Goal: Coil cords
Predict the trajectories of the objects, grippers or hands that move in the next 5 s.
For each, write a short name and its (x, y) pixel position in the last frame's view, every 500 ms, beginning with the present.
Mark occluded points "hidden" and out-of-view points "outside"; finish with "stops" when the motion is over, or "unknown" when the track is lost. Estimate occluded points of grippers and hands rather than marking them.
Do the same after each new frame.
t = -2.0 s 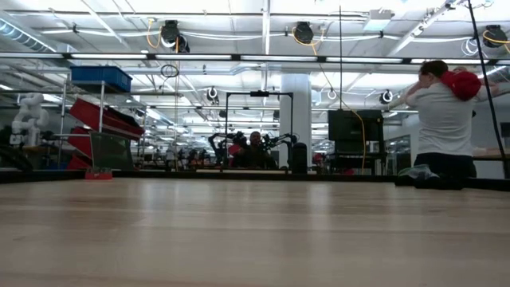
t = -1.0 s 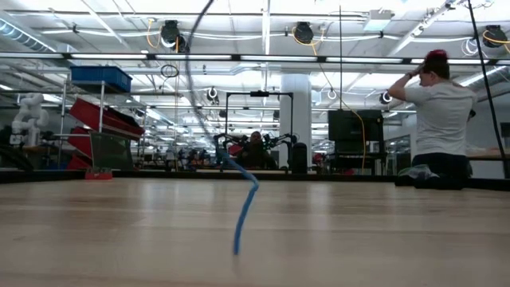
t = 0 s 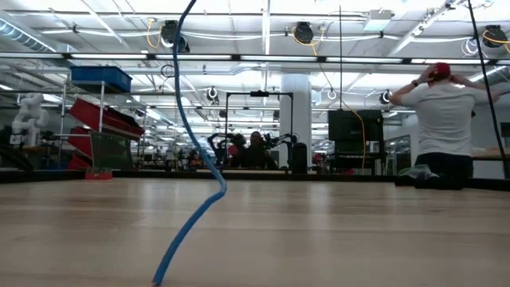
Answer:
blue cord: (197, 145) (243, 109) (391, 28) hidden (195, 40) (219, 52) (299, 49) hidden hidden hidden hidden

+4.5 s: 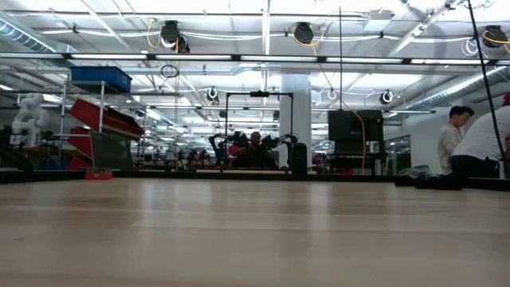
blue cord: hidden hidden hidden hidden hidden hidden hidden hidden (402, 57) (406, 60) (414, 52)

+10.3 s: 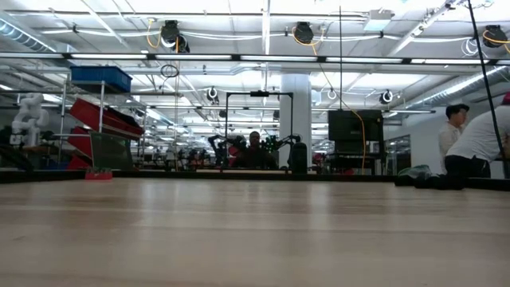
blue cord: hidden hidden hidden hidden hidden hidden hidden hidden (152, 102) (140, 101) (135, 102)

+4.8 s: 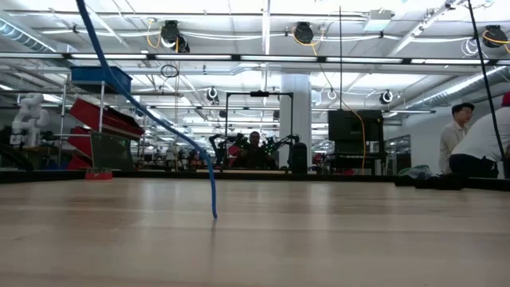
blue cord: (135, 102) (135, 102) (135, 101) (127, 104) (214, 105) (343, 43) (290, 80) (320, 65) (300, 78) (312, 75) (324, 73)

